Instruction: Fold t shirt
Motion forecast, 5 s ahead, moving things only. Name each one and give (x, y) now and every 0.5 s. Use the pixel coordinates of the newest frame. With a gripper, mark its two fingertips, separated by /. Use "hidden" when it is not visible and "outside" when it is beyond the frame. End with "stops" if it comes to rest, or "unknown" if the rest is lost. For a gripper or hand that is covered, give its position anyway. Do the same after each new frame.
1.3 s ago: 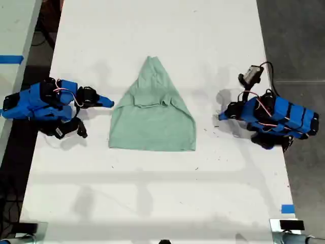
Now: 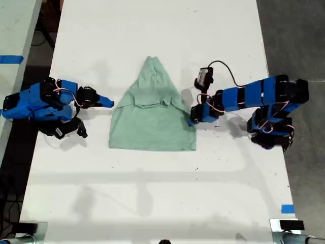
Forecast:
mint green t-shirt: (152, 115) (149, 114) (146, 114) stops
robot's right gripper: (190, 122)/(191, 122) (154, 120)/(155, 120) (173, 114)/(173, 114) (214, 114)/(214, 114) (215, 120)/(215, 120) (215, 120)/(215, 120) (213, 119)/(213, 120) (214, 121)/(215, 121) stops

